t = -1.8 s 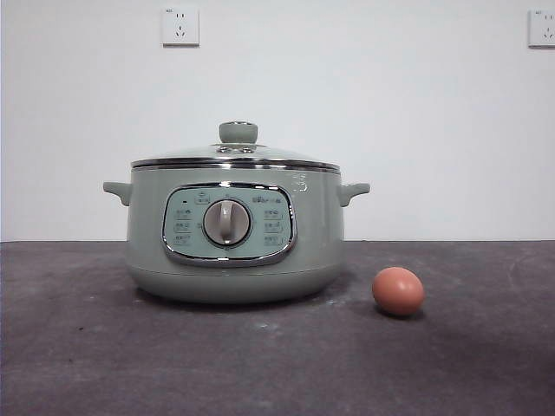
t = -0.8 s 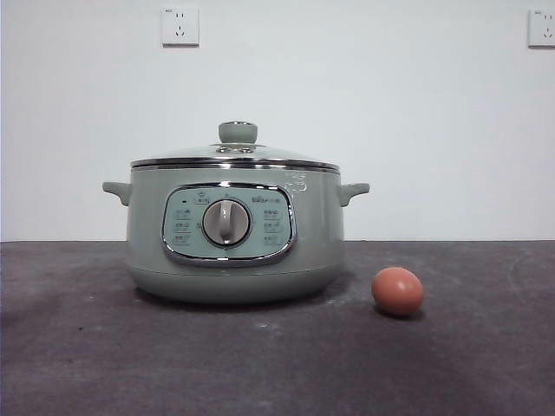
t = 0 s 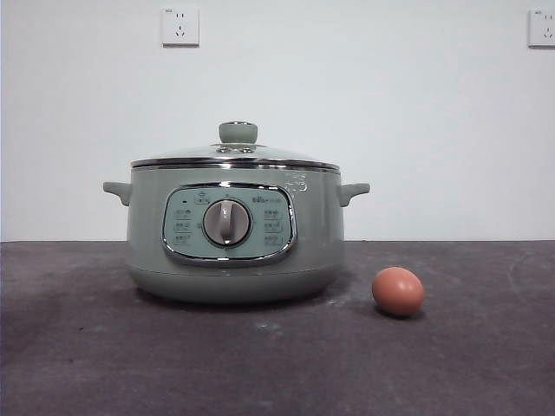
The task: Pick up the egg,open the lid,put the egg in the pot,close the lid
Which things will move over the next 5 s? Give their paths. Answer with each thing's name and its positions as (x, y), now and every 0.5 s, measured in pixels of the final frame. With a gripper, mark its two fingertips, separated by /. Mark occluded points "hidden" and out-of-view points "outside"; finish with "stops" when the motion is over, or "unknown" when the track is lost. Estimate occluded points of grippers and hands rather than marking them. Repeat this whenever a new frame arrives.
brown egg: (398, 291) (398, 291) (398, 291) (398, 291) (399, 291) (413, 230) (428, 153) (496, 0) (496, 0) (496, 0) (474, 1)
glass pot lid with green knob: (236, 151) (236, 151) (236, 151) (236, 151) (236, 151) (236, 151) (236, 151) (236, 151) (236, 151) (236, 151) (214, 105)
left gripper: outside outside outside outside outside outside outside (196, 89)/(255, 70) (211, 137)/(267, 127) (218, 137)/(259, 131) (199, 84)/(233, 80)
right gripper: outside outside (460, 29)/(531, 101) (407, 177)/(475, 211) (372, 290)/(431, 292) (394, 228)/(438, 225) (408, 148)/(454, 146) outside outside outside outside

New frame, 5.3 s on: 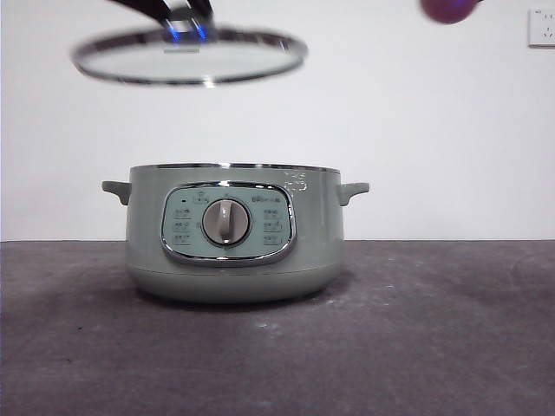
brown egg: (448, 3) (279, 91) hidden hidden hidden hidden hidden hidden hidden hidden hidden
glass pot lid with green knob: (189, 51) hidden hidden hidden (161, 14) (206, 100) (233, 144) (236, 150) stops
left gripper: (172, 23)/(209, 17) outside outside outside outside (191, 68)/(228, 69) (219, 123)/(253, 119) (223, 135)/(255, 131) (217, 139)/(255, 135) (202, 128)/(251, 117) (169, 62)/(231, 36)
right gripper: (422, 0)/(478, 1) (262, 84)/(298, 93) (228, 142)/(268, 144) (235, 115)/(283, 118) outside outside outside outside outside outside outside

